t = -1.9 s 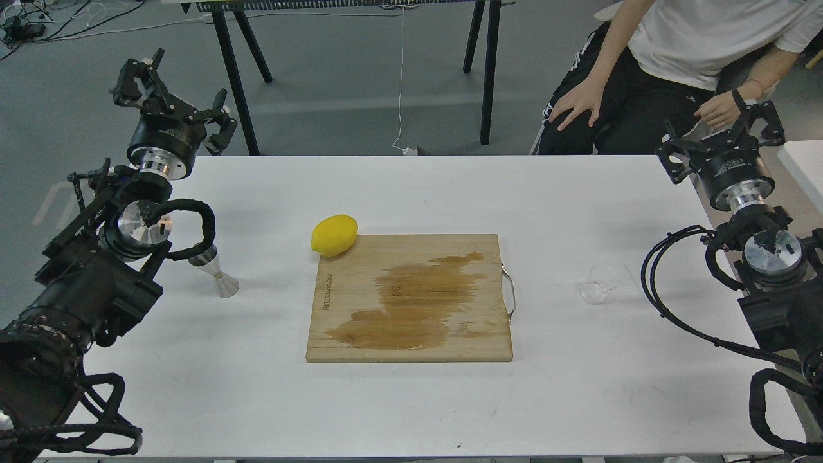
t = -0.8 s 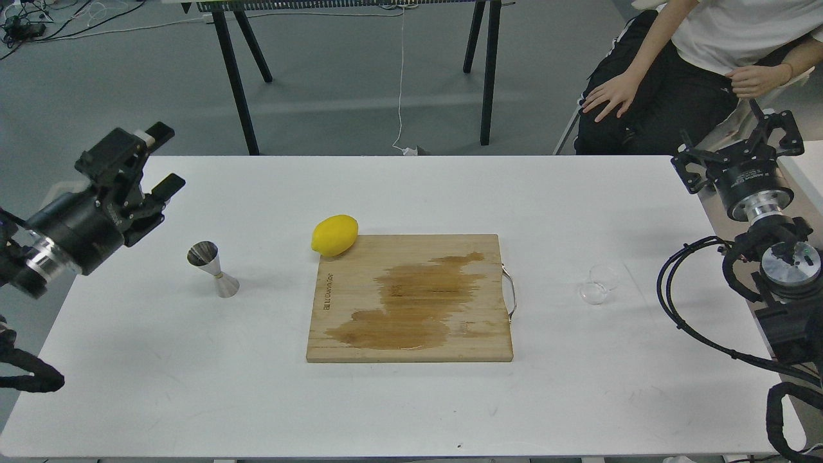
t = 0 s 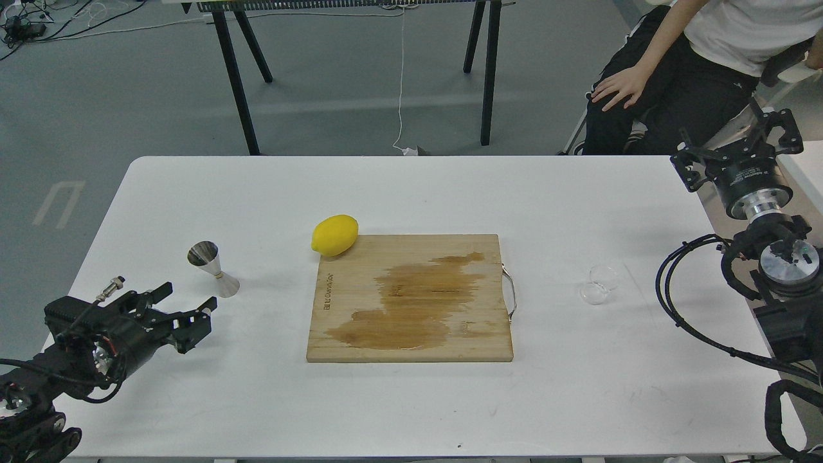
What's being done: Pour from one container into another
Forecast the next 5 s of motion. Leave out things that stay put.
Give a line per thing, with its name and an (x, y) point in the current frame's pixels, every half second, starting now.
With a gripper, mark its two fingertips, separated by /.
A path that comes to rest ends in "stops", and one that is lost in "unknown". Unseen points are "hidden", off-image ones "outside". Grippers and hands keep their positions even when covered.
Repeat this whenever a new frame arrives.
steel jigger: (213, 269) (213, 269) (213, 269) (219, 245) (319, 175) (423, 252) (446, 269) (443, 271) (438, 275) stops
robot's left gripper: (207, 301)/(165, 287) (220, 275)/(186, 266) (227, 271)/(207, 265) (219, 258)/(215, 257) (333, 177)/(330, 174) (425, 257)/(422, 253) (447, 276)/(440, 266) (446, 275)/(437, 264) (441, 276)/(428, 260) (444, 278)/(417, 246) (452, 265)/(423, 228)
robot's right gripper: (746, 107)/(682, 133) (751, 109)/(687, 135) (749, 109)/(686, 135) (749, 105)/(685, 132) (770, 101)/(704, 129) (789, 108)/(721, 136) (796, 111)/(728, 139) stops

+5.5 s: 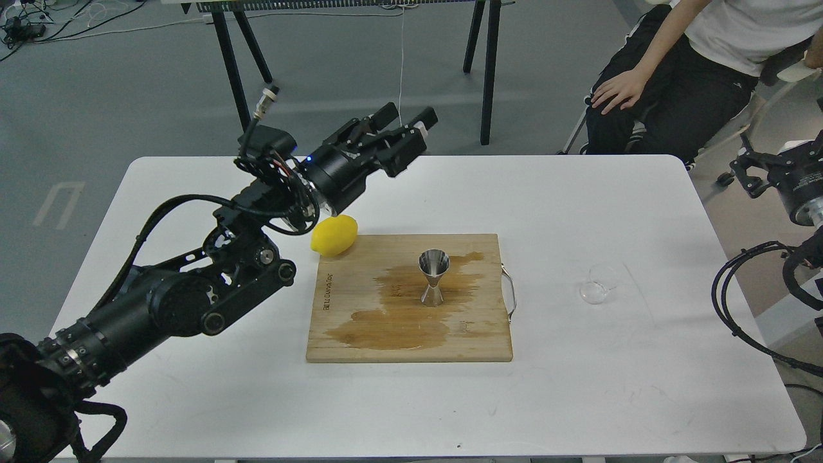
small clear glass beaker: (598, 284) (598, 284) (598, 284) (598, 284) (598, 284) (598, 284) (605, 283) (606, 285) (592, 257) (541, 220) (482, 220)
robot's left gripper: (415, 103)/(379, 103) (247, 14)/(284, 69) (187, 69)/(241, 107) (158, 66)/(214, 105) (142, 59)/(200, 98) (115, 52)/(176, 92) (95, 45)/(159, 85) (91, 36)/(157, 76) (76, 31)/(143, 73) (73, 31)/(140, 73) (65, 22)/(134, 64)
robot's right gripper: (816, 108)/(746, 137) (804, 153)/(733, 174) (771, 243)/(704, 258) (665, 278)/(613, 291) (626, 294)/(579, 304) (628, 284)/(585, 290) (610, 273)/(589, 276) (607, 278)/(588, 281) (598, 254)/(580, 258) (524, 204)/(508, 217) (463, 205)/(455, 224)

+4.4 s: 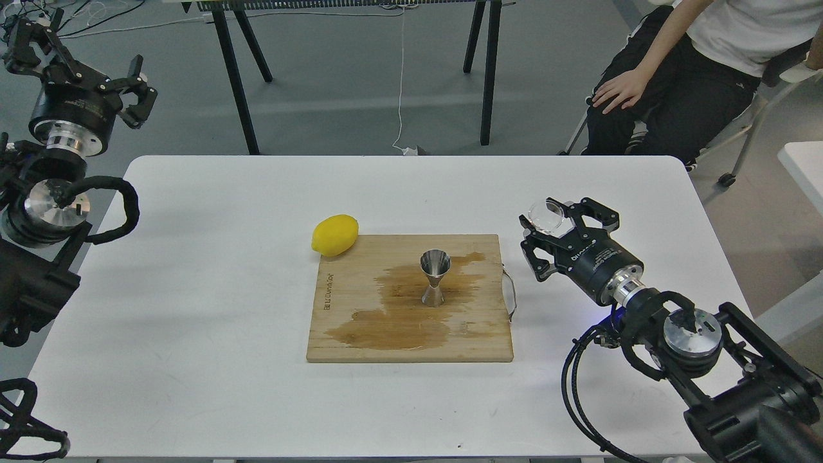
small clear glass beaker: (547, 220) (488, 220) (463, 222) (450, 228) (442, 232) (443, 227) (446, 220) (440, 223) (456, 203) (525, 193) (587, 230)
robot's right gripper: (536, 205)/(519, 217) (466, 205)/(457, 223) (450, 210)/(450, 228) (449, 209)/(451, 225) (419, 226)/(424, 241) (432, 221)/(437, 235) (430, 219)/(439, 231) (420, 231)/(432, 238) (432, 220)/(444, 224) (513, 169)/(506, 189) (601, 215)/(582, 225)

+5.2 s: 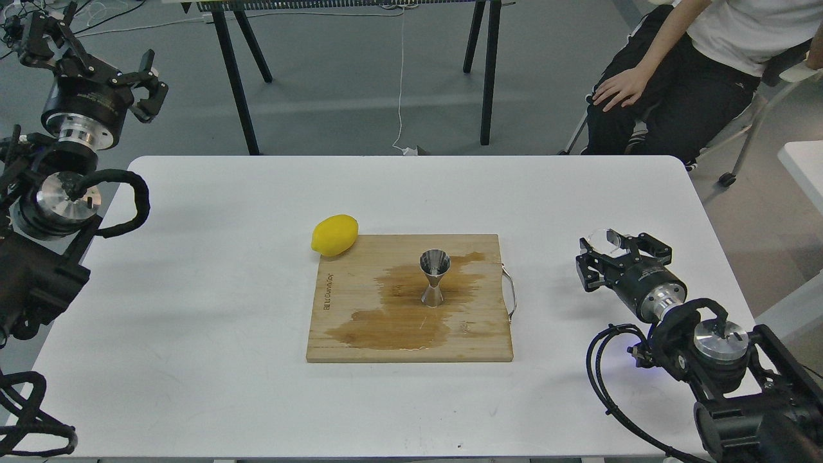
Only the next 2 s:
small clear glass beaker: (601, 251) (598, 266) (607, 273) (621, 273) (638, 275)
robot's right gripper: (603, 236)/(583, 242) (603, 251)/(576, 258) (609, 252)/(580, 260) (626, 244)/(579, 257) (645, 195)/(594, 212)

